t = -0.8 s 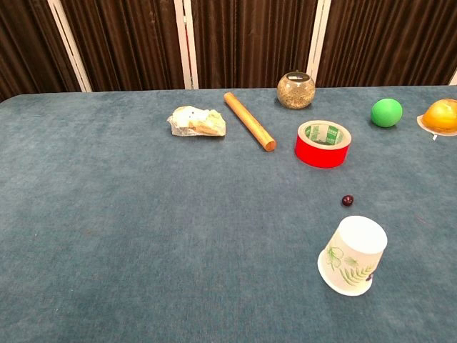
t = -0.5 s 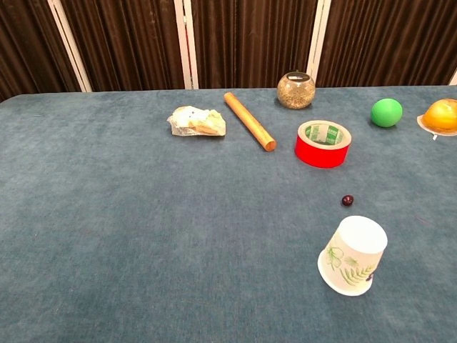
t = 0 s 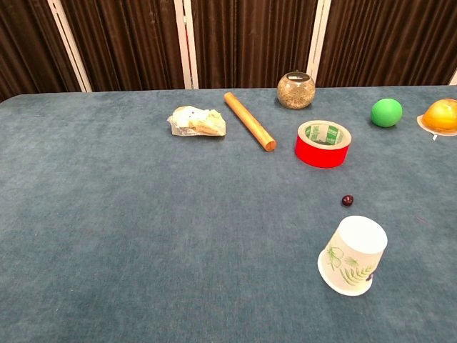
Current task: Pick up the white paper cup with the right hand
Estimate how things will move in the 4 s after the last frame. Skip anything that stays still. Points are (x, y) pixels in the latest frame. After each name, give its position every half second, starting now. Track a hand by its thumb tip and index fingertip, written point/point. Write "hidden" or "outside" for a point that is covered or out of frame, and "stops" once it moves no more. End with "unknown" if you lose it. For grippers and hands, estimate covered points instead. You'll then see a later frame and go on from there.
white paper cup with leaf print: (352, 256) (352, 256) (352, 256) (352, 256) (351, 257) (352, 247) (362, 201) (366, 187) (364, 186)
right robot hand: outside (456, 254)/(396, 166) (441, 284)/(359, 189) (409, 282)/(336, 200) (388, 272)/(333, 214) (376, 252)/(336, 217) (383, 204)/(349, 172) (384, 190)/(356, 160) (387, 190)/(354, 147)

